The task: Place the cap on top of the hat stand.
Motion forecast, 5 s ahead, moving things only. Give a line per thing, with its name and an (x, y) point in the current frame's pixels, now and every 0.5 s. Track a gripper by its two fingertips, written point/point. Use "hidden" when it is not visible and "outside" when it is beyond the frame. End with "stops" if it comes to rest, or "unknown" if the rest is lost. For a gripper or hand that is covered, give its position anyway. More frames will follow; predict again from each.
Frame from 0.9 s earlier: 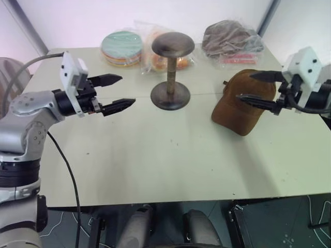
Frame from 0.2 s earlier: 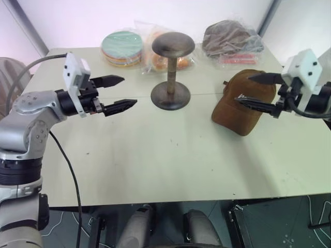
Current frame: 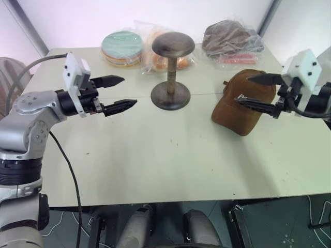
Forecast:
brown baseball cap: (245, 102) (245, 102) (245, 102) (245, 102) (245, 102) (245, 103) (244, 101) (242, 96) (231, 66) (214, 24) (181, 24)
left gripper: (125, 79)/(138, 101) (126, 82)/(139, 103) (131, 88)/(143, 108) (130, 89)/(143, 109) (126, 88)/(139, 109) (122, 87)/(136, 109) stops
right gripper: (247, 79)/(234, 99) (245, 83)/(231, 104) (240, 108)/(226, 128) (248, 119)/(232, 133) (244, 125)/(229, 137) (247, 122)/(231, 133) (247, 124)/(241, 130) (248, 119)/(245, 124) (242, 88)/(238, 94) (231, 48)/(226, 55) (201, 51)/(197, 58)

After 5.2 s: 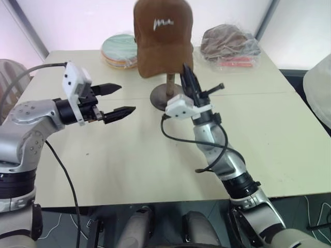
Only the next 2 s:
brown baseball cap: (163, 35) (174, 57) (172, 71) stops
left gripper: (122, 87)/(136, 107) (119, 87)/(133, 107) (118, 87)/(133, 108) (117, 86)/(131, 107) (116, 87)/(129, 107)
right gripper: (184, 64)/(181, 71) (189, 83)/(186, 90) (188, 104)/(183, 113) (197, 101)/(186, 116) (210, 86)/(197, 103)

